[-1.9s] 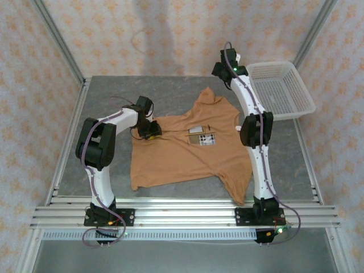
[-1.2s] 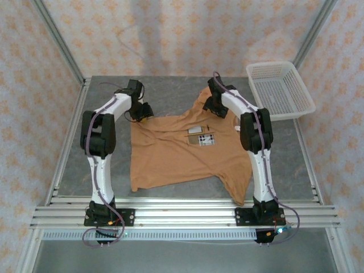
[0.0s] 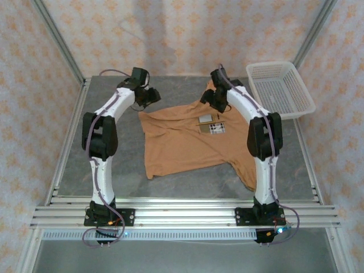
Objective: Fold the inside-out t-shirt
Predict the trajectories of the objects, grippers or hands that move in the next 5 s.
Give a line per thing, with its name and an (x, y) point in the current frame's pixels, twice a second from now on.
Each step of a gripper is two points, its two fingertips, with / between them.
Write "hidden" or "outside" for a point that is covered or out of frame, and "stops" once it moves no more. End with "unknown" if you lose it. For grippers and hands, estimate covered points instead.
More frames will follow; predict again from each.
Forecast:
orange t-shirt: (206, 133) (206, 133) (203, 135) (201, 137) (199, 137) (197, 133) (196, 129) (196, 129) (196, 129) (196, 129) (191, 121)
robot's left gripper: (151, 102)/(157, 99) (153, 113)/(159, 110) (152, 102)/(156, 99) (140, 105)/(147, 101) (151, 144)/(159, 141) (141, 129)/(148, 125) (126, 127)/(135, 123) (123, 156)/(131, 150) (125, 152)/(131, 147) (128, 151)/(128, 151) (125, 140)/(125, 140)
robot's right gripper: (204, 103)/(215, 109) (181, 142)/(193, 146) (170, 160)/(182, 163) (180, 128)/(192, 133) (211, 109)/(221, 115) (218, 97)/(227, 104) (216, 104)/(227, 111) (223, 162)/(233, 166) (224, 170)/(233, 174) (216, 183)/(226, 186) (224, 178)/(224, 178)

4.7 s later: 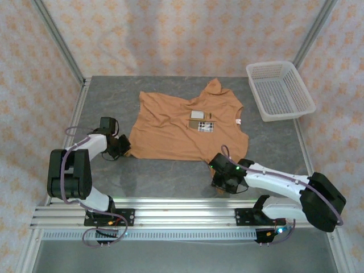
orange t-shirt: (196, 129) (188, 116) (180, 104) (178, 106) (185, 125) (188, 132) (189, 129) (189, 127) (191, 122) stops
robot's left gripper: (128, 150)/(128, 150) (117, 121)/(117, 121) (112, 95)/(112, 95) (71, 74)/(72, 74) (105, 70)/(106, 69) (125, 89)/(135, 81) (149, 124)/(159, 118) (146, 117)/(158, 110) (137, 113)/(153, 105) (126, 136)/(136, 128) (122, 146)/(129, 139)
robot's right gripper: (216, 184)/(222, 187) (234, 147)/(234, 147) (249, 98)/(249, 98) (281, 76)/(281, 76) (262, 58)/(262, 58) (230, 70)/(243, 77) (220, 113)/(229, 117) (215, 104)/(224, 109) (216, 96)/(223, 102) (209, 130)/(219, 135) (220, 148)/(228, 152)

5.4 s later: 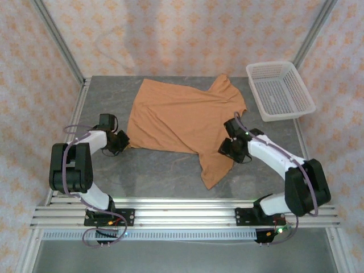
orange t-shirt: (192, 121) (189, 121) (186, 117) (185, 118) (185, 118) (185, 120) (184, 127) (183, 127) (183, 122) stops
robot's left gripper: (127, 145)/(127, 145) (121, 148)/(121, 147) (121, 152)/(121, 152) (123, 152)/(123, 152) (123, 152)/(123, 152) (118, 152)/(118, 152) (110, 148)/(110, 147) (120, 144)/(120, 144) (120, 122)/(120, 122) (122, 112)/(122, 112) (116, 123)/(125, 118)
robot's right gripper: (223, 152)/(231, 156) (225, 129)/(232, 133) (225, 122)/(235, 126) (215, 169)/(223, 172) (210, 172)/(217, 175) (229, 178)/(229, 178) (245, 182)/(245, 182) (230, 164)/(230, 164) (235, 125)/(235, 125) (227, 110)/(227, 110) (228, 127)/(235, 130)

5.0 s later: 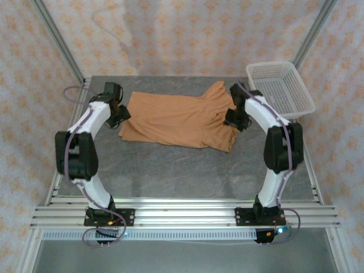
orange t-shirt: (183, 119) (183, 119) (183, 121) (183, 127) (183, 133) stops
robot's left gripper: (116, 122)/(125, 117) (122, 142)/(129, 137) (121, 139)/(121, 138) (115, 144)/(115, 144) (112, 146)/(122, 139) (131, 138)/(138, 134) (132, 137)/(138, 134) (132, 137)/(138, 135) (133, 138)/(138, 136) (134, 139)/(138, 137) (138, 138)/(142, 136)
robot's right gripper: (228, 126)/(235, 129) (224, 148)/(231, 152) (230, 150)/(230, 150) (238, 160)/(238, 160) (234, 146)/(240, 149) (217, 130)/(221, 131) (214, 128)/(219, 129) (215, 131)/(217, 131) (213, 125)/(213, 125) (200, 116)/(206, 119) (212, 139)/(218, 141)

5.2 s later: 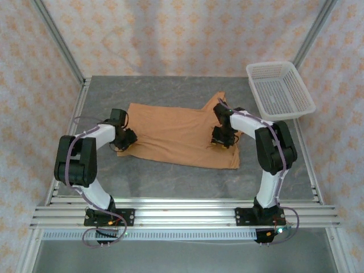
orange t-shirt: (183, 134) (183, 134) (183, 134) (183, 134) (183, 134) (183, 131) (180, 142) (180, 143) stops
robot's left gripper: (131, 144)/(134, 141) (125, 102)/(134, 96) (126, 106)/(135, 102) (131, 105)/(137, 102) (134, 104)/(134, 104) (128, 98)/(129, 98) (125, 123)/(125, 123) (122, 130)/(128, 127) (143, 128)/(147, 126) (135, 133)/(140, 130) (138, 135)/(143, 132)
robot's right gripper: (216, 144)/(222, 146) (213, 102)/(223, 107) (217, 93)/(225, 98) (215, 95)/(219, 97) (217, 93)/(217, 93) (220, 89)/(220, 89) (218, 125)/(218, 125) (218, 135)/(226, 139) (200, 142)/(207, 145) (204, 144)/(212, 148) (216, 146)/(224, 152)

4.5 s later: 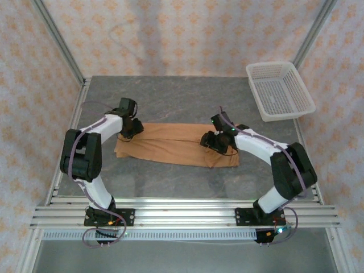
orange t-shirt: (179, 144) (181, 145) (181, 146) (181, 146) (180, 146) (178, 145) (178, 145) (176, 144) (188, 147) (180, 146) (171, 145)
robot's left gripper: (135, 133)/(140, 130) (138, 135)/(143, 132) (138, 136)/(143, 134) (138, 140)/(143, 138) (137, 142)/(140, 140) (134, 141)/(137, 138) (135, 139)/(140, 136) (134, 140)/(139, 137) (146, 145)/(151, 142) (132, 128)/(136, 124) (116, 126)/(119, 121)
robot's right gripper: (203, 144)/(212, 148) (216, 146)/(224, 152) (224, 145)/(241, 153) (233, 157)/(243, 162) (236, 166)/(236, 166) (235, 164)/(240, 167) (224, 147)/(238, 153) (224, 146)/(227, 147) (239, 150)/(239, 150) (236, 139)/(236, 139) (197, 122)/(197, 122)

